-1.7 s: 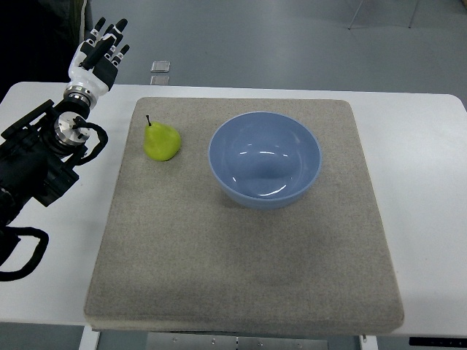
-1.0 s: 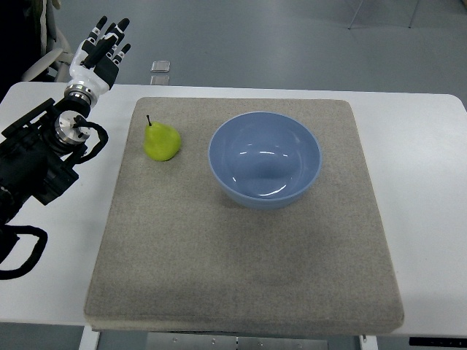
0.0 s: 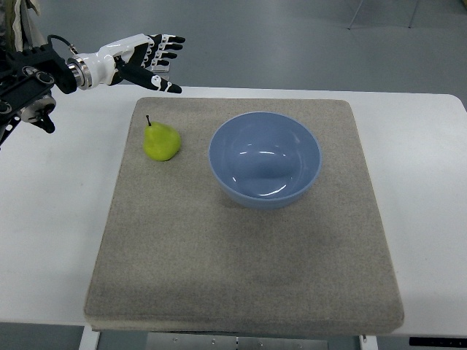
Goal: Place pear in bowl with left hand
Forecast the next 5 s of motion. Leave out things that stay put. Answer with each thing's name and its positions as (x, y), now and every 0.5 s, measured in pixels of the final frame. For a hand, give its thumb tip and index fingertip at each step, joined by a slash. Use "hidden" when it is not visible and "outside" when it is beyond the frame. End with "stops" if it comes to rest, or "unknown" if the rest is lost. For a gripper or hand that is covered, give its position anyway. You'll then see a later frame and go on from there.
green pear: (162, 141) (162, 141) (162, 141) (162, 141) (162, 141) (162, 143) (161, 145) (160, 144) (165, 124) (189, 107) (224, 108)
white and black robot hand: (180, 90)/(184, 40) (165, 118)/(184, 73) (150, 145)/(184, 105) (142, 156)/(181, 119) (144, 159)/(183, 123) (150, 164)/(188, 128) (155, 168)/(188, 136) (159, 165)/(183, 141) (166, 145)/(189, 120) (189, 131)/(215, 103) (222, 134)/(252, 105)

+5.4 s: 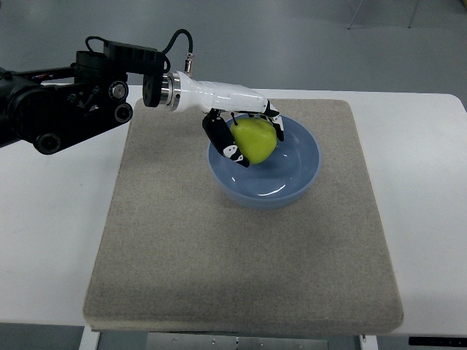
green pear: (253, 139) (248, 150) (249, 155) (270, 167) (275, 168) stops
white and black robot hand: (247, 166)/(282, 140) (243, 174)/(275, 150) (240, 177)/(275, 149) (238, 173)/(287, 130) (228, 144)/(271, 96) (186, 99)/(204, 44) (151, 60)/(144, 4) (146, 48)/(119, 9) (135, 38)/(110, 16) (130, 31)/(107, 20) (135, 28)/(111, 18)

